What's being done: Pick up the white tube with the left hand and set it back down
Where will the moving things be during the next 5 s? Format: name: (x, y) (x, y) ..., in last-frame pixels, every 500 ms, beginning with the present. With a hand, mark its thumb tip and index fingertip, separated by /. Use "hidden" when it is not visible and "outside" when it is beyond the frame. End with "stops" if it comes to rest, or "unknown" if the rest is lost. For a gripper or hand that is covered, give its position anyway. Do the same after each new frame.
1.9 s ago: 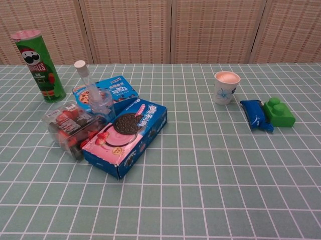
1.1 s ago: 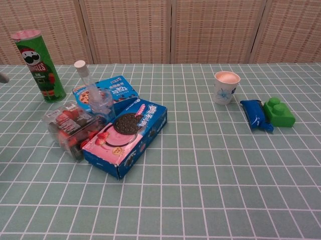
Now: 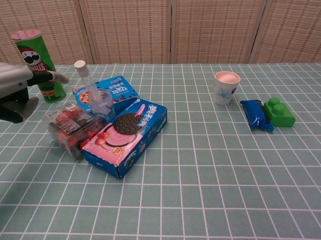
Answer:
white-capped clear tube: (94, 91) (98, 91) (104, 91) (102, 91) stops
left robot hand: (37, 98)/(69, 81) (59, 95)/(90, 78) (72, 92)/(103, 75) (72, 94)/(99, 66) (80, 101)/(99, 61) (96, 93)/(106, 64) (103, 93)/(109, 71) (106, 92)/(109, 75) (109, 91)/(109, 77) (111, 89)/(111, 78) (112, 85)/(111, 80)

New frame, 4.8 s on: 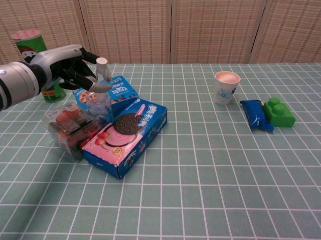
white-capped clear tube: (102, 91) (103, 88) (102, 80) (95, 65) (80, 49) (52, 33) (27, 31) (28, 43) (9, 43) (13, 44) (5, 46)
left robot hand: (112, 87)/(111, 80) (111, 82)/(112, 78) (110, 74)/(111, 71) (103, 57)/(102, 53) (88, 37)/(87, 33) (59, 17)/(58, 14) (34, 14)/(33, 9) (28, 18)/(27, 13) (13, 24)/(12, 19) (12, 18)/(10, 14) (7, 25)/(6, 21)

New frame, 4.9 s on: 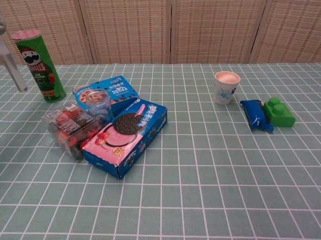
white-capped clear tube: (2, 47) (13, 46) (7, 51) (12, 50) (5, 48) (28, 32) (58, 31) (77, 38) (82, 49) (85, 60) (88, 69)
left robot hand: (6, 28)/(5, 23) (11, 21)/(9, 16) (10, 32)/(9, 27) (9, 24)/(8, 20) (9, 31)/(8, 26) (22, 1)/(20, 0) (58, 2)/(57, 0) (81, 13)/(80, 10) (88, 30)/(87, 26) (91, 43)/(90, 40) (94, 54)/(93, 50)

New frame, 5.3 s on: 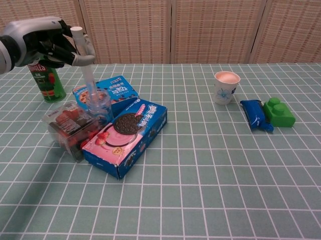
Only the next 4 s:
white-capped clear tube: (89, 73) (89, 79) (90, 84) (91, 90) (90, 93) stops
left robot hand: (95, 58)/(94, 55) (96, 64)/(95, 61) (96, 73)/(95, 68) (96, 81)/(96, 74) (88, 89)/(92, 72) (60, 94)/(67, 65) (31, 97)/(41, 62) outside outside

